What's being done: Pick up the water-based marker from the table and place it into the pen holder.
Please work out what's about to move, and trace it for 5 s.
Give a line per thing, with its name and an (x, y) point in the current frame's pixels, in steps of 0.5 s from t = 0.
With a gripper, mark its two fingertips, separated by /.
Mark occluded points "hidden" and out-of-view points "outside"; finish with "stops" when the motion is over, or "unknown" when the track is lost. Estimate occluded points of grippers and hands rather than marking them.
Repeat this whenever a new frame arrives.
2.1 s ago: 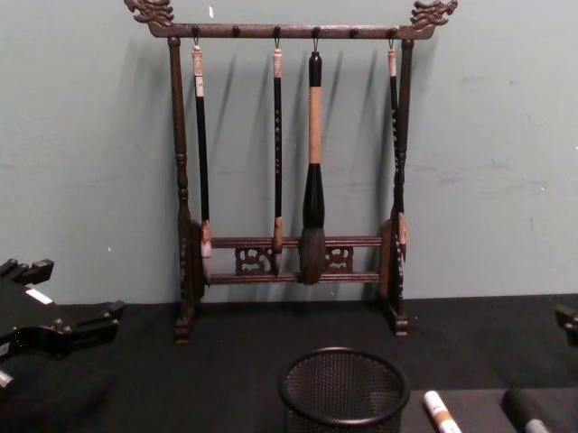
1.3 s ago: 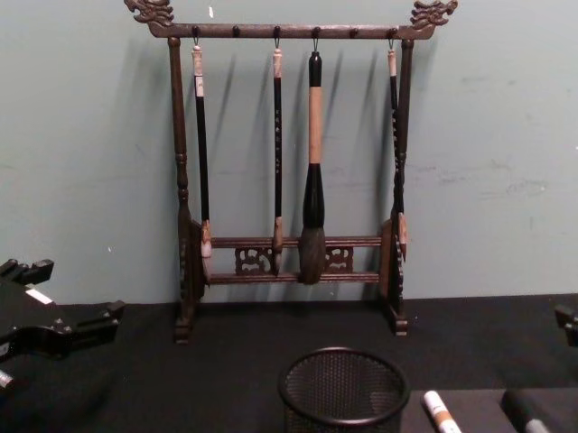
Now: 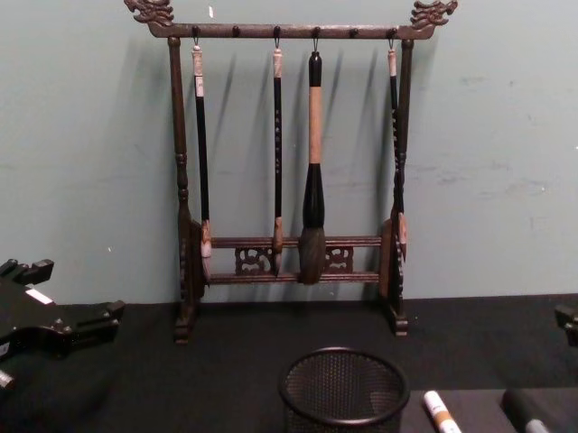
robot's right gripper: (565, 314)/outside (564, 321)/outside (540, 341)/outside (500, 370)/(565, 354) (491, 398)/(558, 382) (496, 416)/(565, 401) (495, 424)/(564, 410) (495, 430)/(564, 415) outside/(563, 418) outside/(562, 417) outside/(558, 417)

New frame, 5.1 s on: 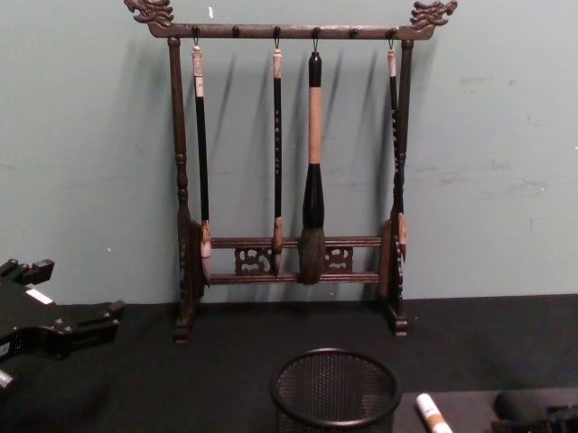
black and silver marker: (531, 430) (532, 431) (532, 431) (535, 394) (525, 315) (470, 268) (400, 255) (361, 273) (332, 290) (310, 306) (312, 333)
white marker with brown band: (443, 431) (433, 431) (427, 431) stops
black mesh pen holder: (335, 409) (327, 409) stops
robot's right gripper: outside/(556, 418) (516, 429)/(541, 423) (521, 428)/(538, 424) (519, 401)/(536, 396) (500, 285)/(516, 279) (420, 206)/(436, 201) (367, 214)/(381, 209) (332, 233)/(345, 227) (282, 253)/(296, 246) (268, 267)/(282, 259) (265, 282)/(280, 274)

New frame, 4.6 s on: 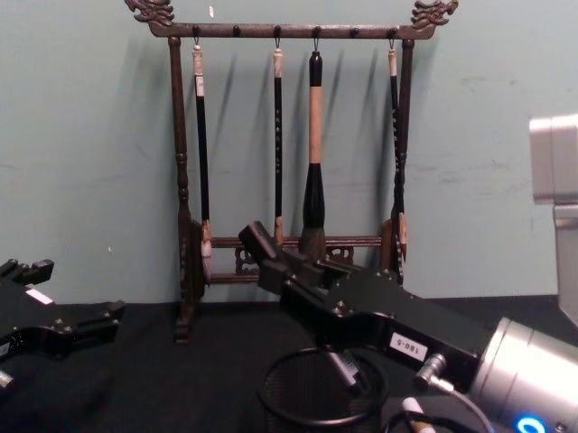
black and silver marker: (305, 309) (313, 339) (321, 369) (321, 381) stops
robot's right gripper: (267, 270)/(281, 262) (265, 282)/(280, 273) (254, 284)/(286, 266) (241, 293)/(299, 260) (276, 256)/(335, 227) (395, 250)/(454, 227) (423, 340)/(483, 312) (406, 409)/(465, 374) outside/(451, 401) outside/(450, 411) outside/(452, 418)

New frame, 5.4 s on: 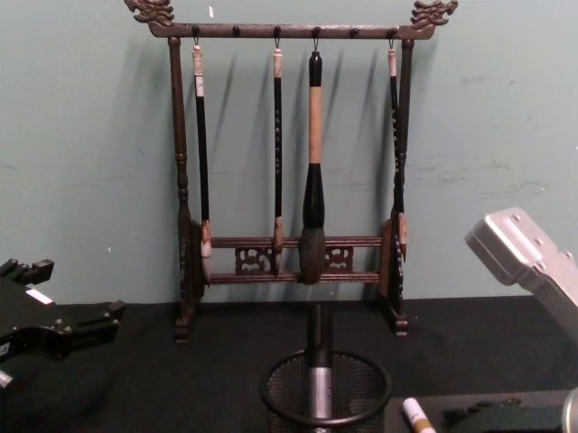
white marker with brown band: (427, 431) (426, 431) (424, 431) (435, 417) (442, 357) (414, 292) (361, 278) (323, 293) (311, 307) (308, 318) (298, 362)
robot's right gripper: outside/(450, 418) outside/(438, 425) outside/(430, 431) outside/(431, 427) (416, 333)/(428, 328) (385, 251)/(396, 246) (333, 237)/(346, 233) (290, 255)/(303, 250) (279, 277)/(292, 271) (279, 282)/(291, 277) (262, 285)/(302, 268)

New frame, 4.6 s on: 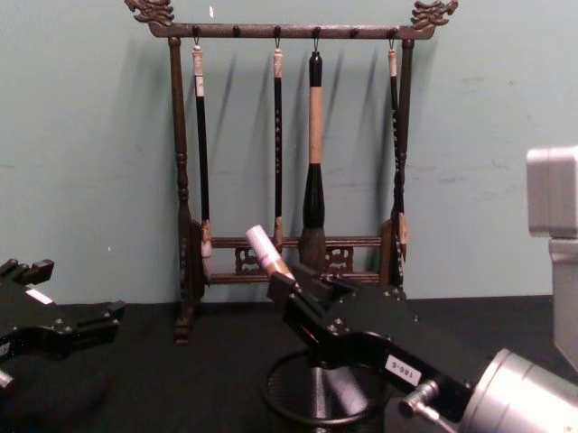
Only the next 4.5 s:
black and silver marker: (320, 381) (330, 381) stops
white marker with brown band: (307, 320) (296, 372) (294, 382) stops
robot's right gripper: (277, 282)/(292, 276) (258, 287)/(305, 267) (249, 282)/(315, 255) (315, 205)/(381, 187) (448, 235)/(514, 216) (486, 318)/(551, 286) stops

